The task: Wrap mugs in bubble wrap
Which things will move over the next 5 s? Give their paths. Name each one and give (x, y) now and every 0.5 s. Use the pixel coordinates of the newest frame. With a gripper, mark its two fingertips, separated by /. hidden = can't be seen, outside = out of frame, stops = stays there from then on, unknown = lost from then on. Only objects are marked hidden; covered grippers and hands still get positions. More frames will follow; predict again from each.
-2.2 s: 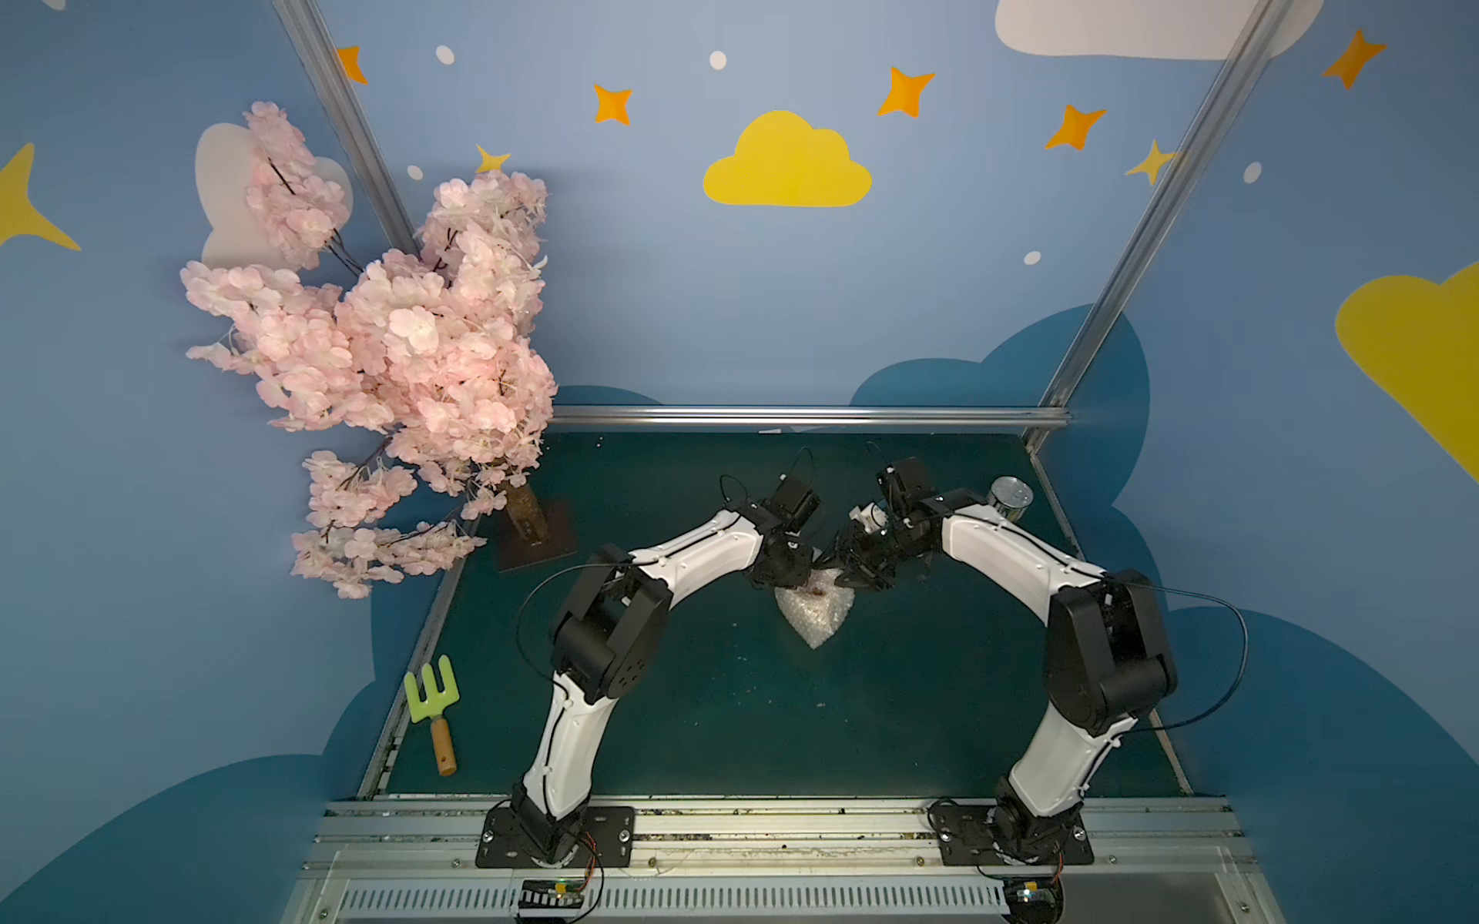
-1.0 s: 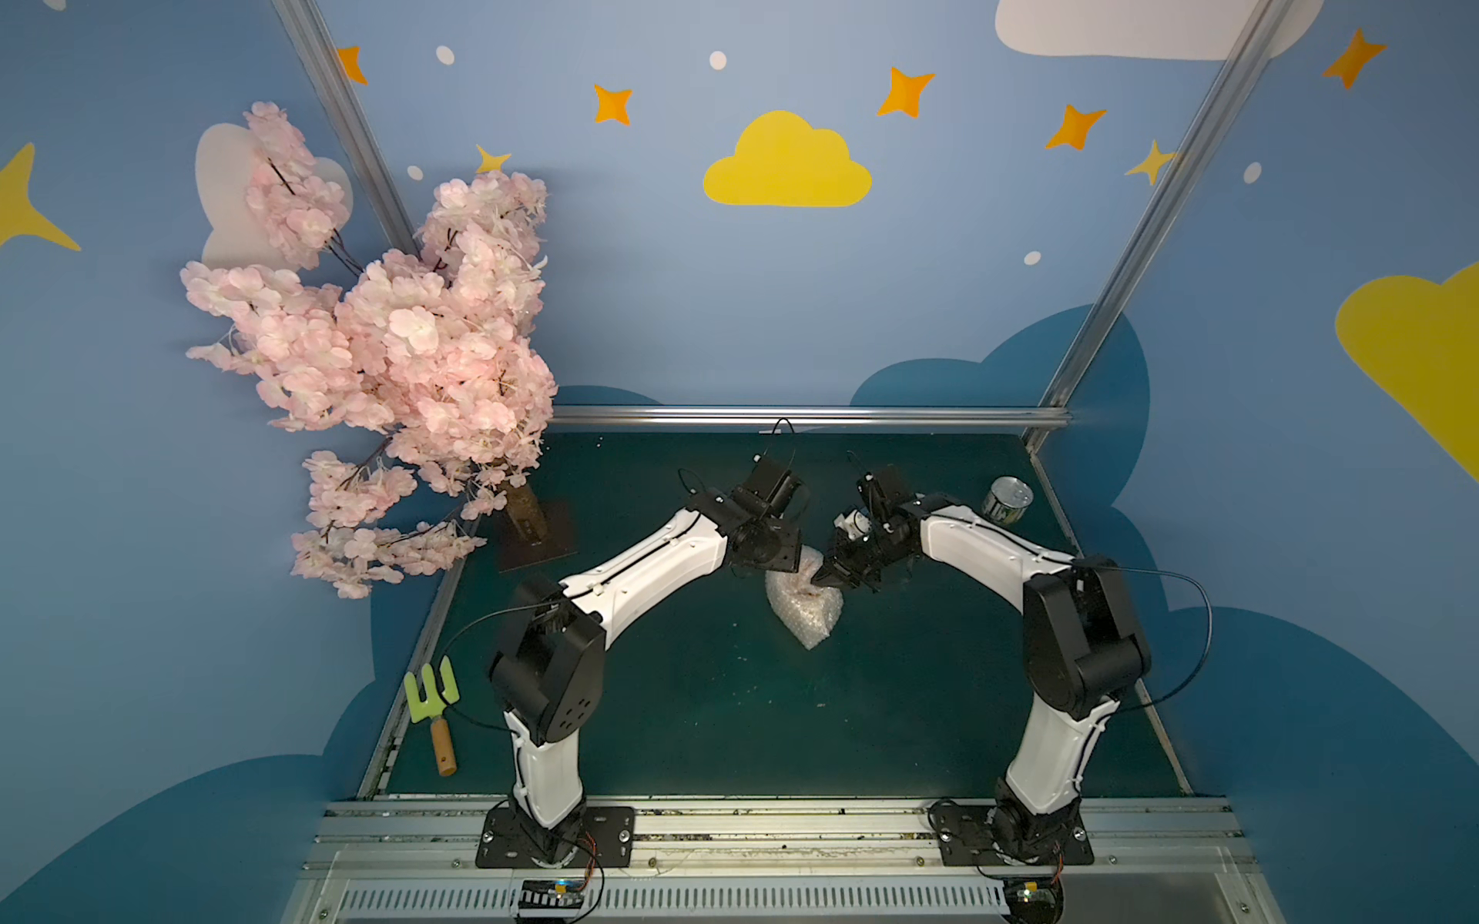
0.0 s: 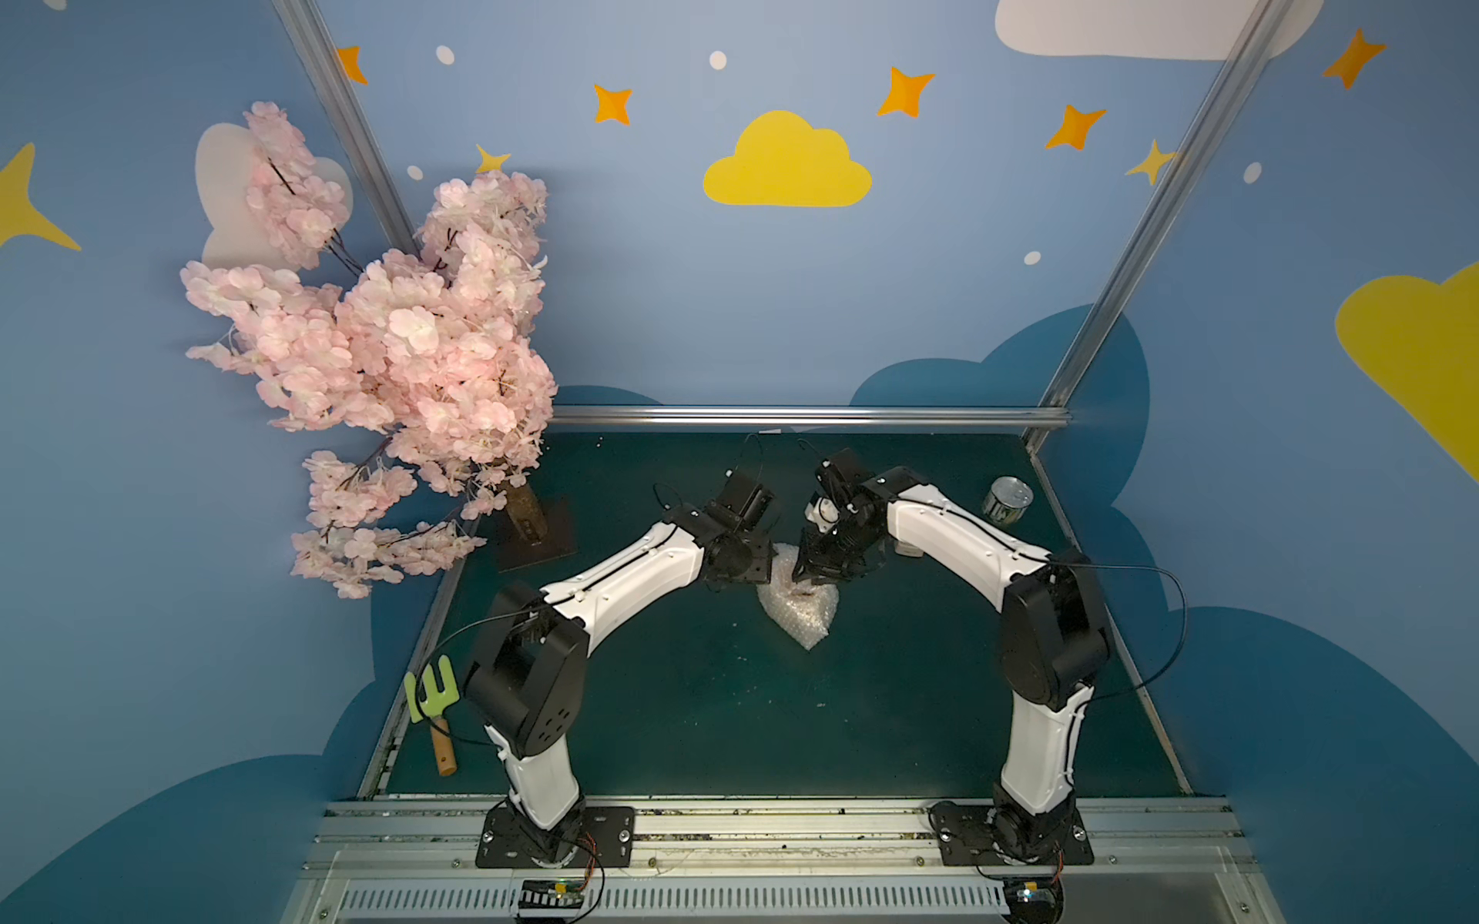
white tape dispenser: (910, 527) (910, 527) (910, 527) (910, 527) (907, 527) (889, 531) (859, 547) (853, 550) stops
left gripper: (763, 584)/(772, 573) (760, 573)/(772, 554) (772, 556)/(783, 533) (774, 553)/(783, 529) (774, 547)/(783, 524) (781, 540)/(790, 518) (808, 514)/(813, 494) (825, 512)/(829, 493) (834, 524)/(841, 508) (827, 524)/(837, 508) (816, 534)/(827, 515)
right gripper: (797, 582)/(793, 575) (818, 552)/(809, 541) (900, 525)/(880, 513) (922, 517)/(892, 510) (919, 523)/(889, 516) (903, 529)/(873, 523) (875, 546)/(845, 541) (878, 546)/(861, 532) (862, 543)/(846, 529) (857, 534)/(841, 517) (853, 531)/(834, 517)

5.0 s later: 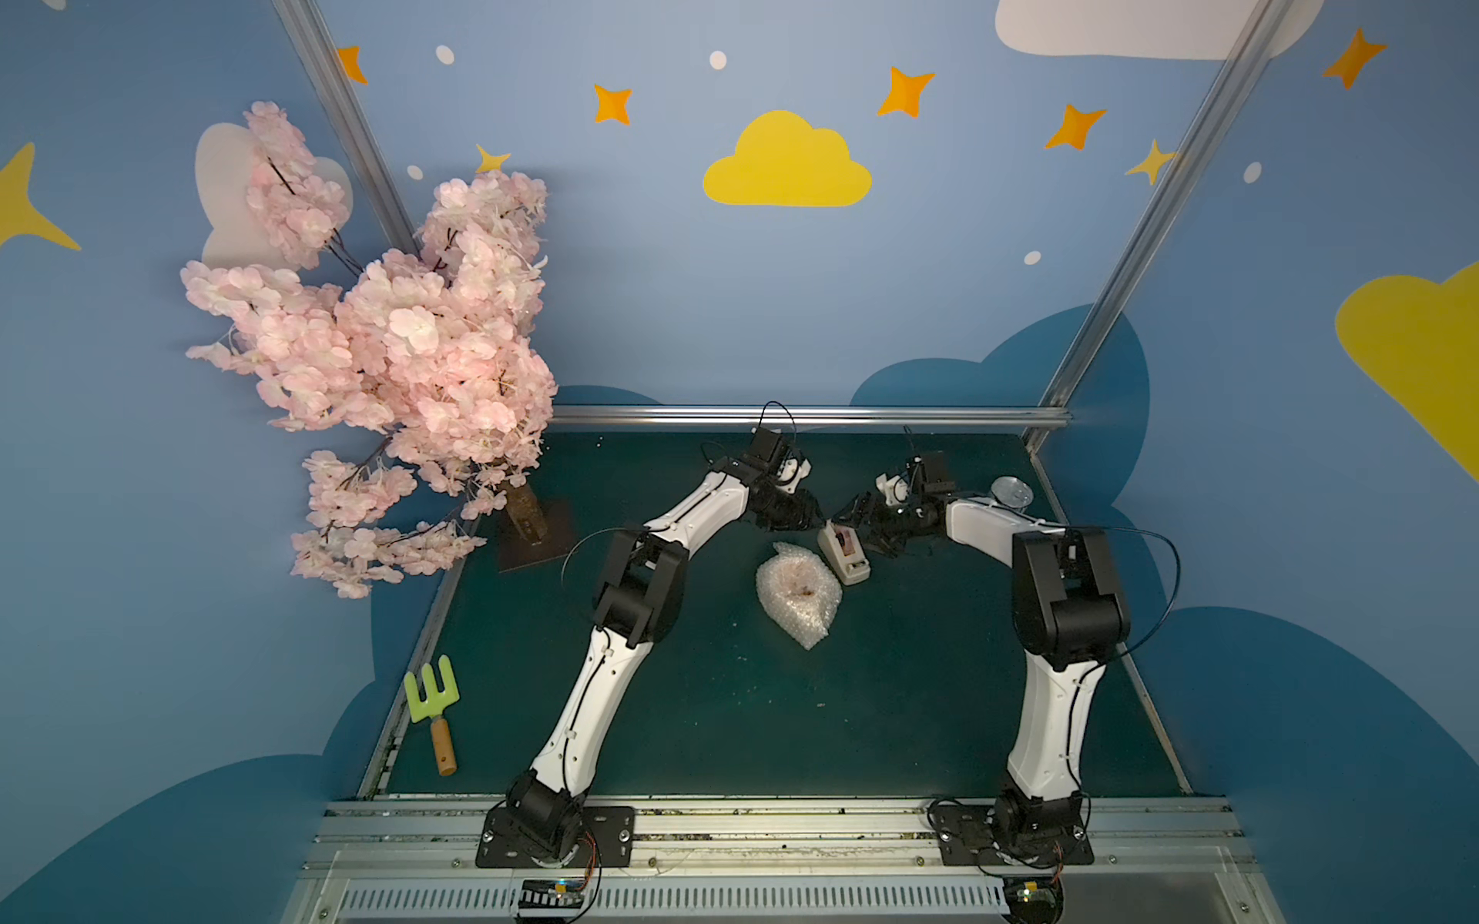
right gripper: (853, 531)/(834, 517) (862, 543)/(846, 528) (864, 546)/(852, 535) (862, 547)/(851, 539) (856, 553)/(847, 546) stops

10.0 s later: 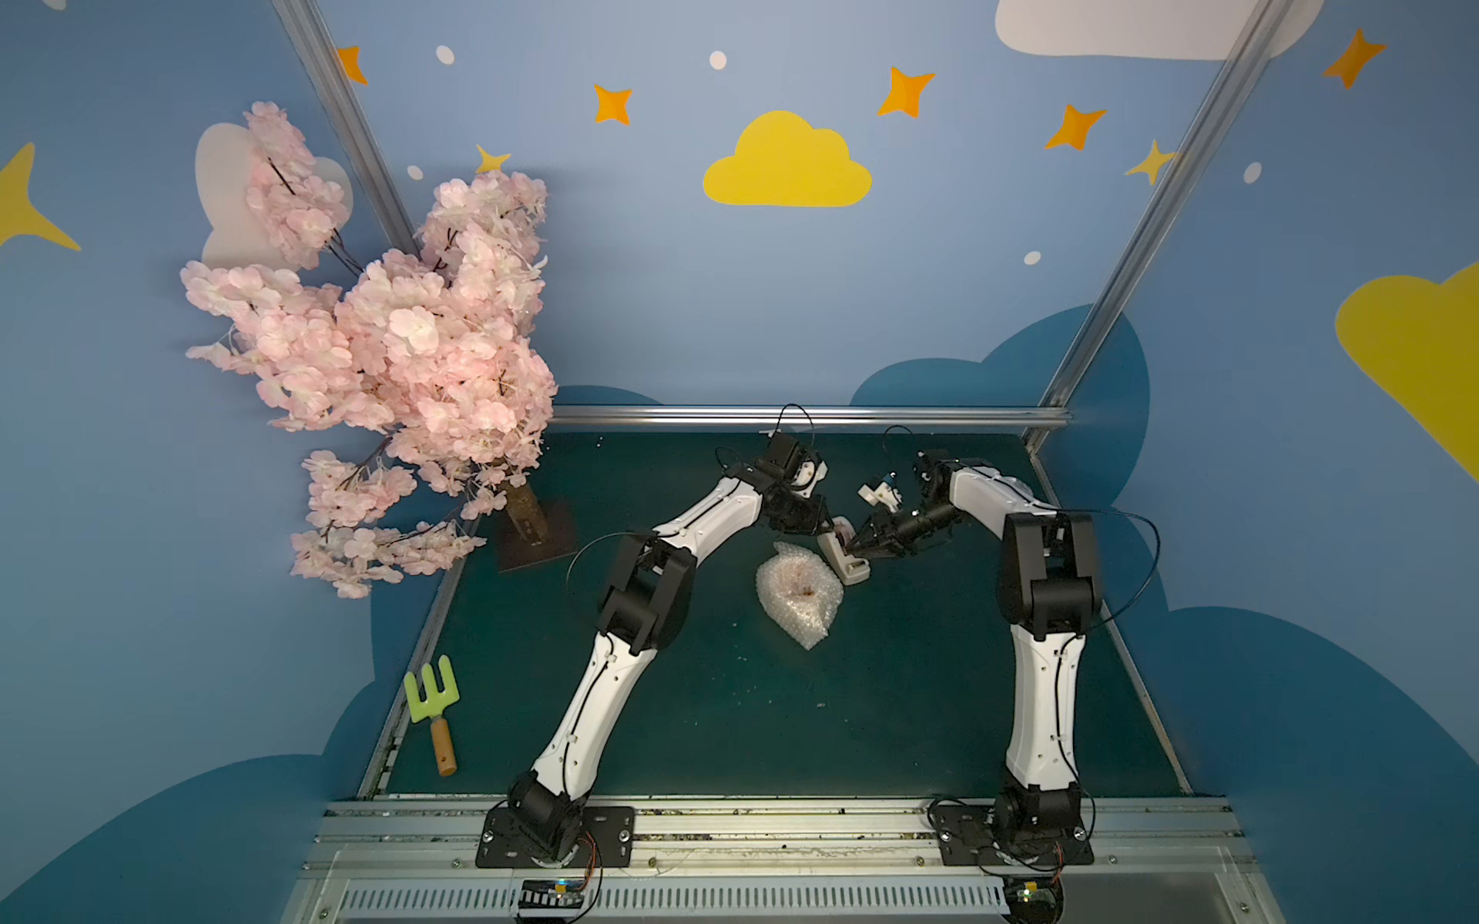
right gripper: (850, 557)/(843, 550) (843, 559)/(839, 554) (846, 559)/(843, 554) (850, 561)/(848, 558) (854, 565)/(852, 563) (860, 577)/(858, 575) (868, 589)/(866, 587) stops

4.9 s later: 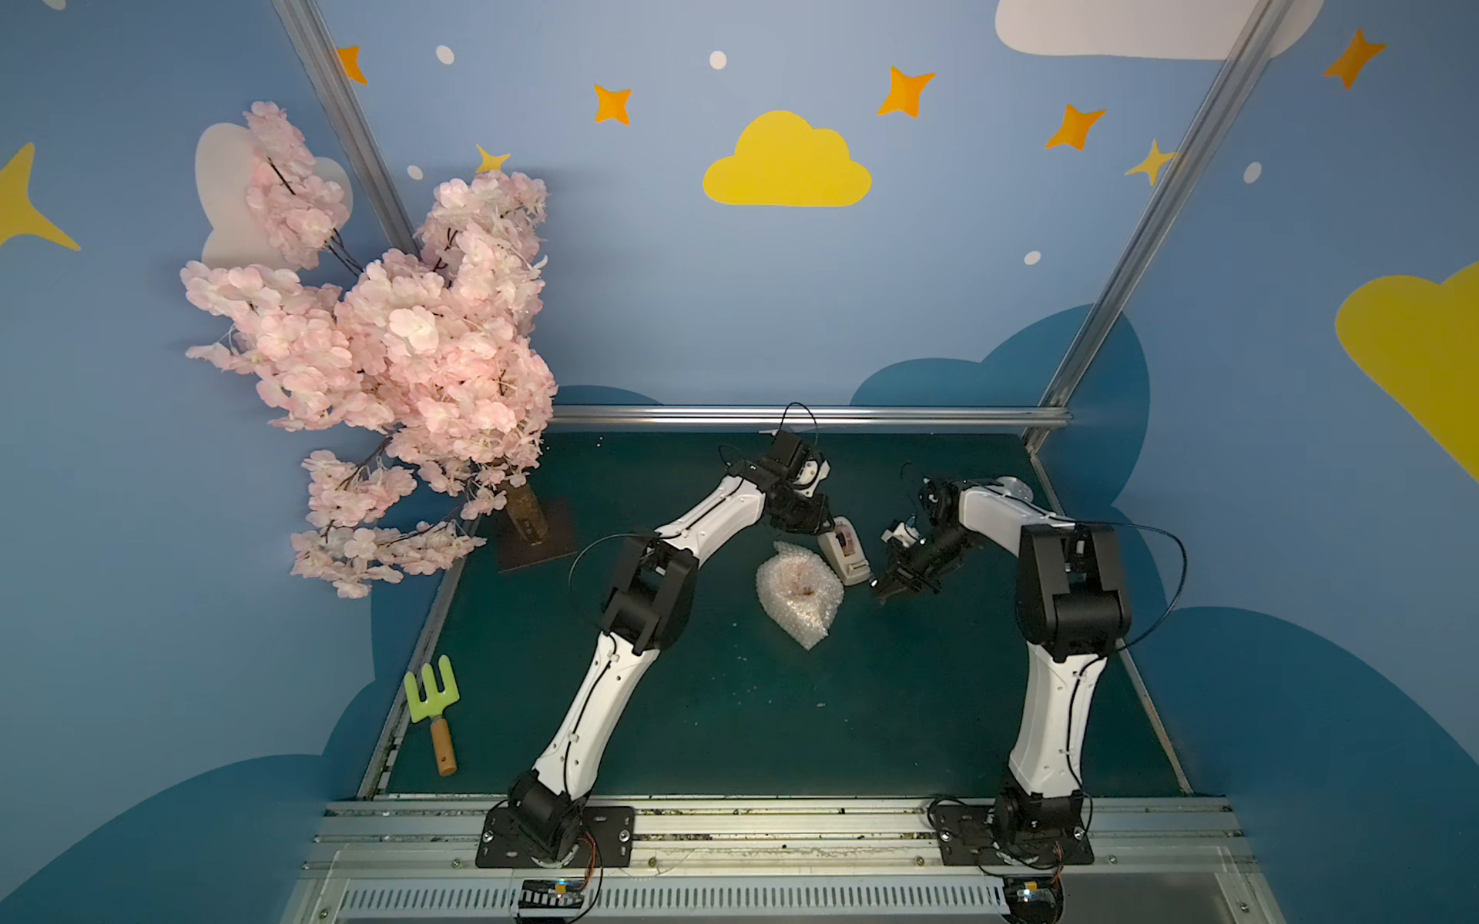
left gripper: (823, 536)/(837, 524) (806, 531)/(818, 515) (790, 494)/(800, 476) (778, 512)/(785, 496) (795, 540)/(802, 524) (803, 557)/(813, 545) (800, 568)/(811, 557) stops
right gripper: (876, 594)/(873, 591) (857, 564)/(855, 561) (809, 566)/(806, 564) (810, 570)/(807, 567) (813, 577)/(811, 574) (811, 583)/(809, 580) (811, 586)/(809, 584) (811, 587)/(809, 584) (815, 586)/(808, 580) stops

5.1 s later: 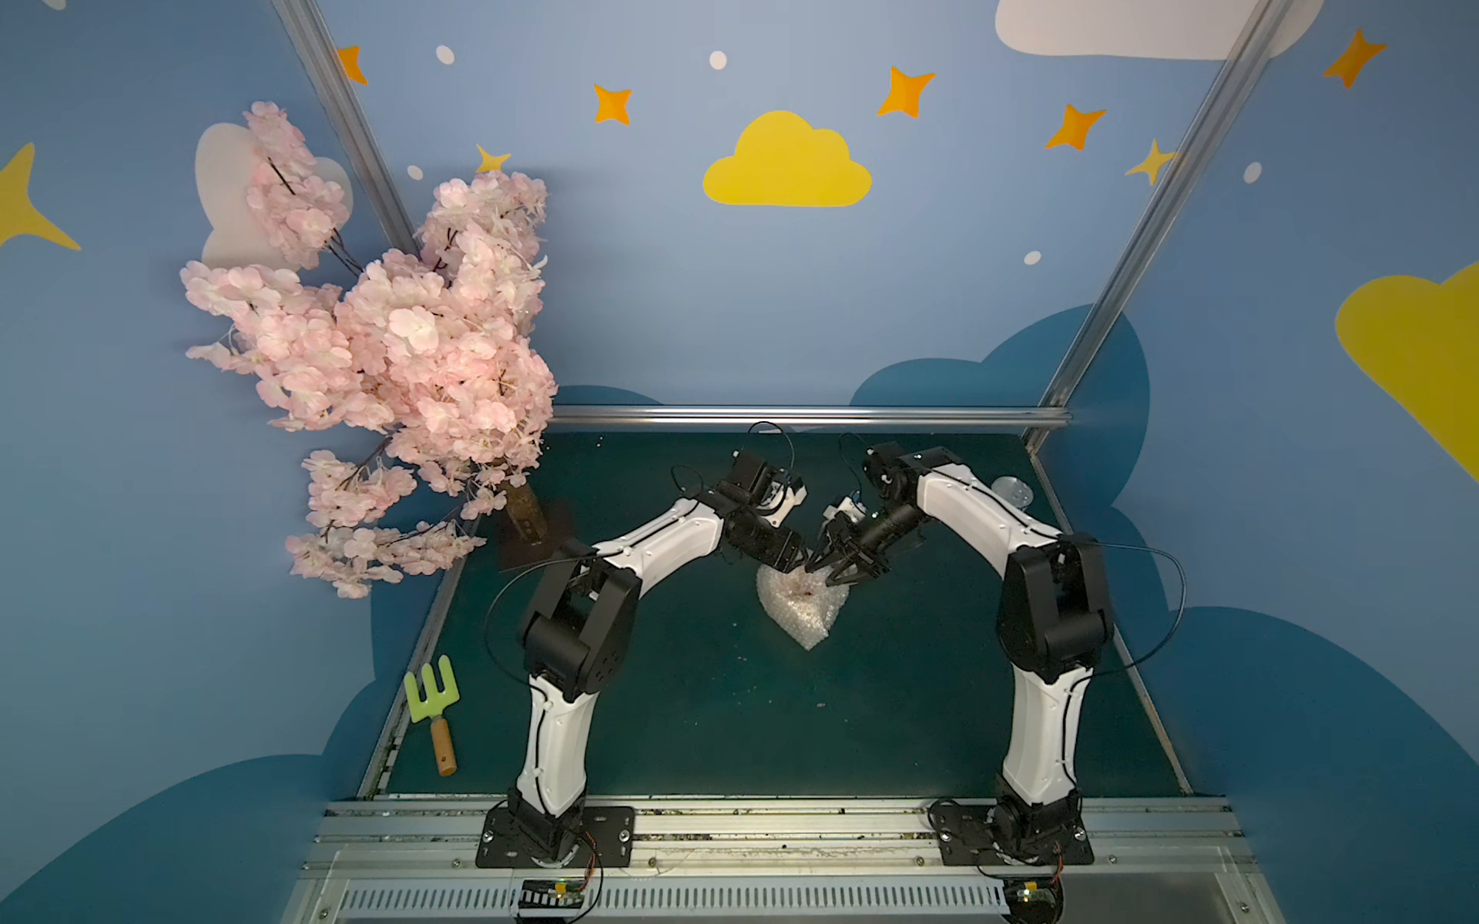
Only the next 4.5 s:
left gripper: (795, 573)/(809, 557) (795, 573)/(809, 557) (795, 573)/(809, 557) (786, 565)/(800, 548) (765, 546)/(776, 526) (744, 527)/(753, 504) (670, 547)/(675, 521) (619, 554)/(619, 527) (622, 591)/(622, 566) (622, 591)/(622, 566)
right gripper: (827, 584)/(806, 568) (838, 583)/(819, 572) (839, 583)/(829, 575) (832, 581)/(822, 574) (838, 565)/(826, 554) (844, 550)/(830, 534) (897, 554)/(887, 532) (929, 545)/(922, 520) (917, 566)/(911, 541) (945, 561)/(938, 531)

